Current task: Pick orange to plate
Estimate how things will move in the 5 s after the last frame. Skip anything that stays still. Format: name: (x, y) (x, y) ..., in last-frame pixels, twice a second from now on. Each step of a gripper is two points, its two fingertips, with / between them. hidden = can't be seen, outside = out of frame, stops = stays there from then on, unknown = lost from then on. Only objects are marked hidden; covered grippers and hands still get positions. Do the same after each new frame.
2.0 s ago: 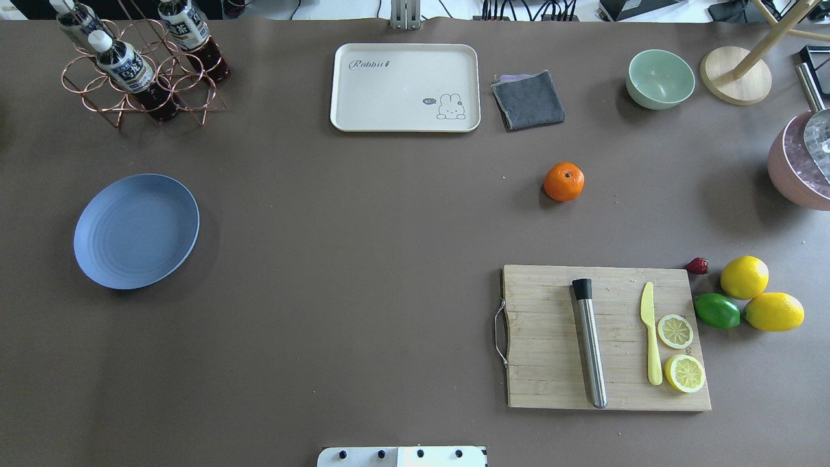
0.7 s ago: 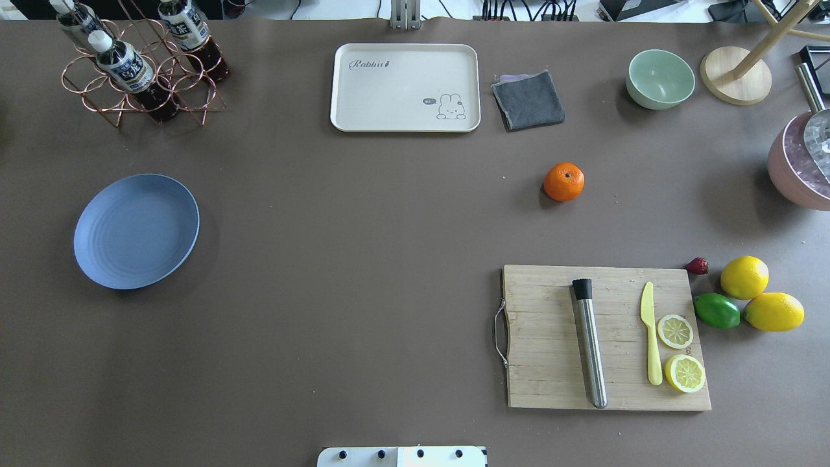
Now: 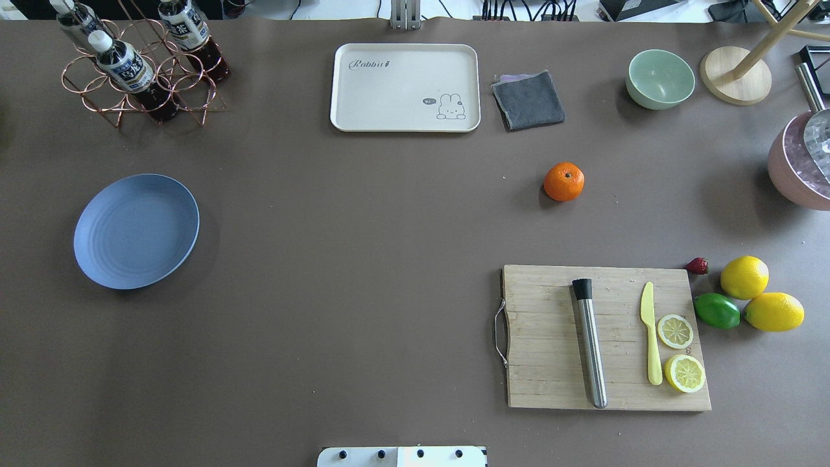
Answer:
blue round plate: (136, 231) (136, 231) (136, 231) (136, 231) (136, 231) (136, 231) (146, 233) (231, 238) (327, 243) (382, 267) (411, 302)
robot's left gripper: outside outside outside/(32, 201) (55, 205)/(92, 212) (73, 214)/(106, 221) (86, 221)/(103, 225) (104, 218)/(109, 219) (167, 190)/(170, 190) (282, 235)/(285, 235) (339, 292)/(342, 291) (348, 302)/(350, 301)
robot's right gripper: outside outside outside outside outside outside outside outside (750, 147)/(794, 142) (630, 158)/(673, 154) (572, 170)/(615, 167)

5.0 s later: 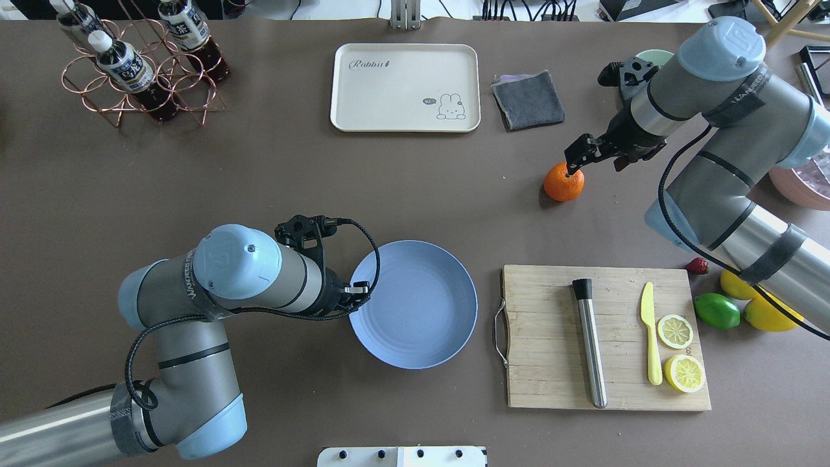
orange fruit: (563, 182) (563, 182) (563, 182) (562, 180) (524, 205) (490, 248) hidden hidden hidden (415, 314) (415, 314)
robot's left gripper: (348, 302)/(351, 302) (350, 304)/(353, 304) (330, 305)/(370, 298) (327, 300)/(370, 293) (297, 271)/(340, 264) (233, 236)/(279, 234) (223, 231)/(269, 229) (223, 231)/(269, 229) (223, 232)/(269, 230) (222, 230)/(268, 228) (181, 201)/(229, 201)
robot's right gripper: (570, 170)/(614, 167) (550, 182)/(593, 177) (544, 187)/(586, 182) (544, 189)/(578, 185) (502, 208)/(541, 209) (436, 294)/(477, 297) (404, 318)/(445, 321) (402, 321)/(442, 324) (397, 320)/(437, 322) (387, 311)/(438, 315) (441, 256)/(494, 262)

